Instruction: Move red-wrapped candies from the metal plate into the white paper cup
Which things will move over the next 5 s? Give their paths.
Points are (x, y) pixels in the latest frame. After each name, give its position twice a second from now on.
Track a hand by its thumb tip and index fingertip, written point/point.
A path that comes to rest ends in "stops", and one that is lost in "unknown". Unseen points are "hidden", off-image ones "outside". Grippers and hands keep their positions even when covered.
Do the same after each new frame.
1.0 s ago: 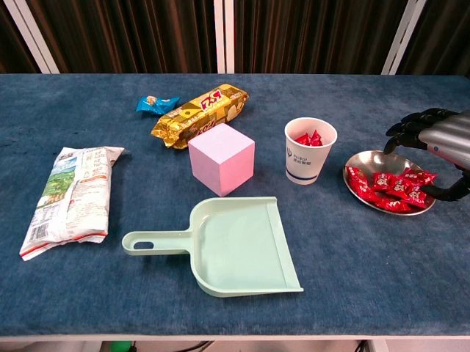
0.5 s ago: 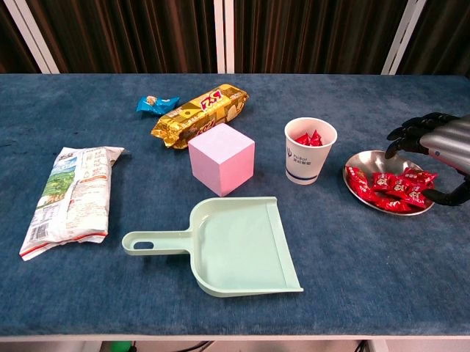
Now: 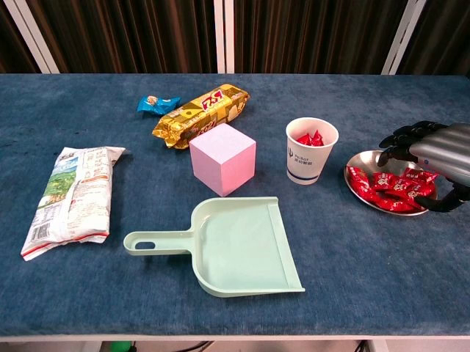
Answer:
red-wrapped candy: (400, 187) (401, 188) (411, 183) (399, 148) (346, 119) (323, 137) stops
red-wrapped candy: (383, 181) (384, 184) (386, 186) (386, 186) (386, 186) (386, 186) (386, 186) (386, 186) (386, 185) (386, 144) (346, 103)
five-fingered robot hand: (416, 199)/(380, 164) (409, 201)/(381, 173) (412, 194)/(395, 172) (392, 158)/(390, 149) (340, 126)/(335, 109) (322, 128)/(300, 69) (402, 151)/(365, 98) (411, 191)/(384, 166) (397, 190)/(383, 173) (391, 150)/(383, 136) (349, 108)/(342, 95)

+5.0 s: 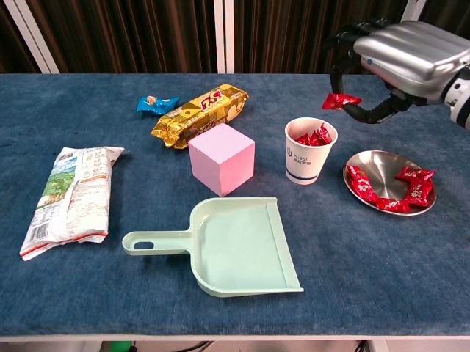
red-wrapped candy: (342, 101) (317, 118) (306, 130) (304, 131) stops
red-wrapped candy: (415, 175) (415, 175) (415, 175) (415, 175) (415, 175) (415, 175) (415, 173) (402, 154) (347, 117) (320, 122) (317, 128)
five-fingered robot hand: (344, 106)/(338, 93) (322, 119)/(311, 107) (387, 130)/(357, 91) (444, 169)/(414, 132) (435, 181)/(416, 158) (426, 184)/(410, 165) (421, 180)/(412, 166) (406, 157)/(401, 147) (352, 120)/(346, 109) (327, 124)/(316, 113) (351, 120)/(338, 64)

